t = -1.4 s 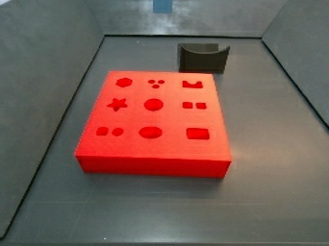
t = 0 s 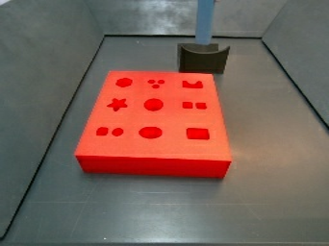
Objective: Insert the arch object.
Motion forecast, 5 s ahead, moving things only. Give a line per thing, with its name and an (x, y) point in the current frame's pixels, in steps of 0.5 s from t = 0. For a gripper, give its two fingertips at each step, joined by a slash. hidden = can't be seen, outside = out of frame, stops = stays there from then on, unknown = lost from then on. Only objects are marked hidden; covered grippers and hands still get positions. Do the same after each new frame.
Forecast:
blue arch peg: (205, 20) (203, 23) (202, 27) (200, 31) (202, 37) (202, 47) (201, 53) (198, 57) (197, 58) stops
robot gripper: outside outside outside (205, 29)/(199, 24) (205, 36)/(203, 31) (204, 48)/(202, 42) (203, 54)/(201, 48) (199, 57)/(198, 52) (198, 59)/(197, 53) (197, 60)/(196, 54) (197, 61)/(196, 55)

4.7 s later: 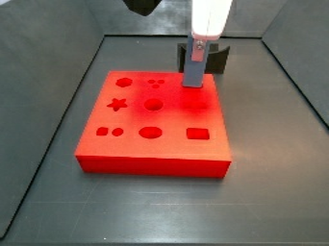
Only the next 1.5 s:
blue arch peg: (195, 60) (195, 60) (194, 65) (193, 70)
robot gripper: (197, 61)/(196, 55) (196, 61)/(195, 56) (195, 66)/(194, 60) (194, 71)/(193, 65)

